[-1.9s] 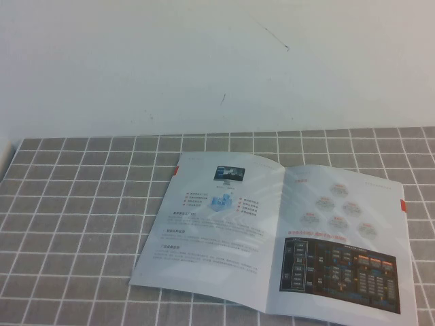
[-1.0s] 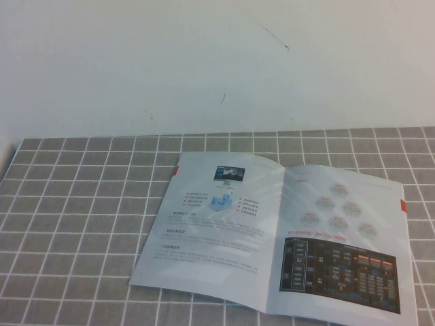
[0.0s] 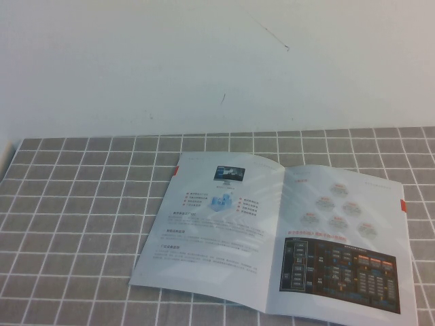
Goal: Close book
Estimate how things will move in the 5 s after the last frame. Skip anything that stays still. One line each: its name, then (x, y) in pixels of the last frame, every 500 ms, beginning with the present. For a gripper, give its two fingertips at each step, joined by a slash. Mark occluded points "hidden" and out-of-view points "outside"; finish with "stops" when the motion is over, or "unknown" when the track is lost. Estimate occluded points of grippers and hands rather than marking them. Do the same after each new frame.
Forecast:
left gripper: outside outside outside outside outside outside (13, 249)/(13, 283) (55, 216)/(57, 238) (115, 185)/(116, 198) (144, 183)/(144, 194) (167, 200)/(165, 210)
right gripper: outside outside outside outside outside outside outside (404, 200)/(428, 223) (375, 220)/(389, 241) (353, 247)/(361, 261) (351, 256)/(360, 268)

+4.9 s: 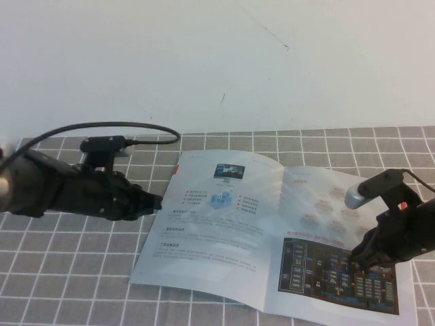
white printed booklet: (277, 237) (277, 237) (277, 237) (279, 236) (285, 234) (276, 236) (276, 236) (282, 234) (299, 232) (319, 233) (337, 237)
left gripper: (162, 198)/(160, 207) (187, 211)/(185, 219) (180, 212)/(178, 221) (179, 214)/(177, 223) (209, 217)/(207, 226) (237, 203)/(235, 212) (184, 192)/(183, 201) (178, 204)/(178, 215) (204, 202)/(203, 215) (239, 195)/(238, 206) (260, 175)/(260, 183)
right gripper: (351, 256)/(360, 268) (351, 256)/(360, 268) (351, 256)/(360, 268) (351, 256)/(360, 268) (351, 256)/(359, 268) (351, 256)/(359, 268) (351, 256)/(359, 268) (351, 256)/(359, 268) (355, 251)/(363, 265) (364, 240)/(373, 259) (384, 208)/(393, 234)

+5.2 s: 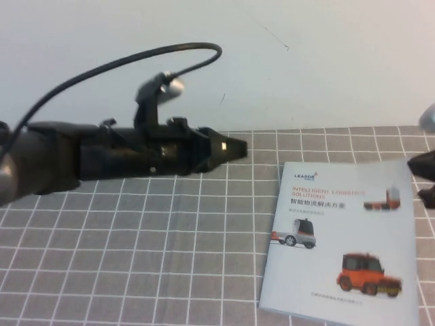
left gripper: (246, 145)/(246, 153) (131, 112)/(126, 165) (52, 169)/(61, 244) (33, 220)/(52, 299) (34, 221)/(53, 300) outside outside outside outside outside outside

